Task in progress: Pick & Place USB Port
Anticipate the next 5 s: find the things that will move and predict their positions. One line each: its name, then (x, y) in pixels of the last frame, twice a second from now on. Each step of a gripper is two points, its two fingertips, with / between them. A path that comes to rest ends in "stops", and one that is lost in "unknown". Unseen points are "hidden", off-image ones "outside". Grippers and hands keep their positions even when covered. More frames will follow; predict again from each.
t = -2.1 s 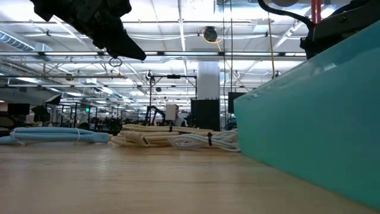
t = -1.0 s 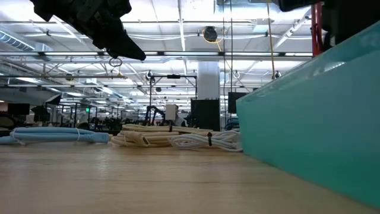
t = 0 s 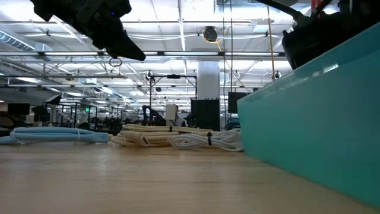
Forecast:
blue coiled cable: (54, 136) (54, 136) (54, 136) (54, 136) (54, 136) (54, 136) (55, 135) (55, 125) (68, 72) (113, 26) (140, 17)
robot's left gripper: (144, 58)/(144, 56) (144, 58)/(143, 56) (143, 60)/(142, 58) (114, 91)/(113, 91) (54, 108)/(49, 106) (56, 111)/(38, 108) (65, 133)/(47, 138) (33, 139)/(29, 139) (58, 73)/(54, 74) (99, 40)/(95, 43) (127, 36)/(124, 39)
robot's right gripper: outside outside outside (224, 29)/(224, 29) (223, 68)/(223, 68) (222, 63)/(222, 63) (223, 64)/(223, 64) (223, 65)/(223, 65) (212, 54)/(214, 61) (199, 22)/(200, 43) (198, 12)/(198, 36)

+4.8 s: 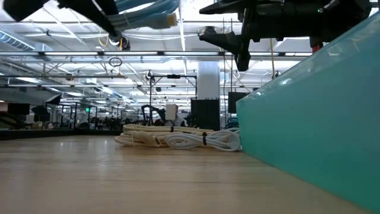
blue coiled cable: (137, 13) (144, 23) (151, 34) (151, 43) (157, 46) (189, 19) (241, 8) (290, 18) hidden hidden hidden
robot's left gripper: (117, 31)/(114, 34) (139, 41)/(136, 43) (132, 46)/(128, 49) (131, 47)/(128, 49) (134, 47)/(128, 52) (101, 40)/(90, 51) (84, 48)/(83, 55) (92, 45)/(90, 51) (90, 55)/(89, 61) (92, 54)/(91, 61) (93, 52)/(93, 58)
robot's right gripper: (198, 17)/(198, 40) (188, 3)/(188, 29) (172, 28)/(179, 45) (172, 51)/(180, 58) (177, 62)/(179, 63) (193, 39)/(195, 40) (263, 0)/(266, 4) (377, 46)/outside outside outside outside

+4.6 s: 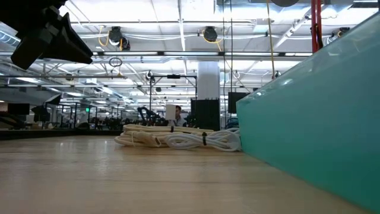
robot's left gripper: (92, 54)/(91, 61) (95, 49)/(95, 55) (99, 39)/(101, 45) (103, 50)/(105, 55) (94, 59)/(94, 62) (80, 49)/(78, 52) (80, 47)/(77, 50) (80, 47)/(77, 49) (92, 44)/(92, 47) (100, 19)/(102, 19) (132, 2)/(131, 0)
robot's right gripper: outside (354, 85)/(374, 86) (242, 14)/(252, 20) (224, 47)/(233, 46) (175, 67)/(181, 68) (163, 93)/(168, 96) (160, 122)/(165, 123) (157, 123)/(162, 124) (148, 115)/(153, 118) (129, 35)/(133, 45) outside

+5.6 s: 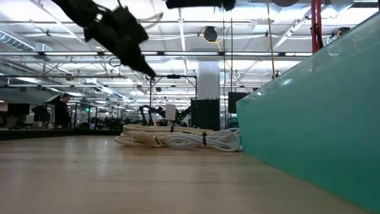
magenta coiled cable: hidden hidden hidden hidden hidden hidden (123, 10) (123, 7) (121, 3) (124, 1) (132, 1)
robot's left gripper: (155, 76)/(153, 75) (153, 112)/(151, 112) (146, 125)/(144, 125) (140, 141)/(137, 141) (141, 138)/(141, 138) (154, 55)/(154, 55) (135, 13)/(135, 13) outside outside outside outside
robot's right gripper: (159, 3)/(166, 10) (162, 24)/(169, 29) (163, 24)/(169, 30) (163, 24)/(169, 30) (162, 24)/(169, 30) (161, 20)/(168, 27) outside outside outside outside outside

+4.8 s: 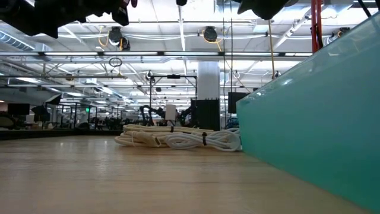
magenta coiled cable: (131, 1) (133, 1) (135, 2) (134, 2) (132, 3) (180, 26) (285, 10) hidden hidden hidden hidden
robot's right gripper: outside outside outside outside outside (171, 23)/(172, 25) (284, 17)/(285, 19) outside outside outside outside

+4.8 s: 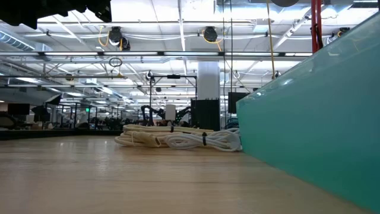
robot's left gripper: outside outside outside outside outside outside (146, 7)/(140, 3) (140, 61)/(135, 58) (143, 77)/(138, 74) (152, 105)/(147, 103) (154, 121)/(149, 120)
robot's right gripper: outside outside outside outside outside outside (180, 5)/(180, 8) (187, 12)/(188, 14) (188, 14)/(188, 17) stops

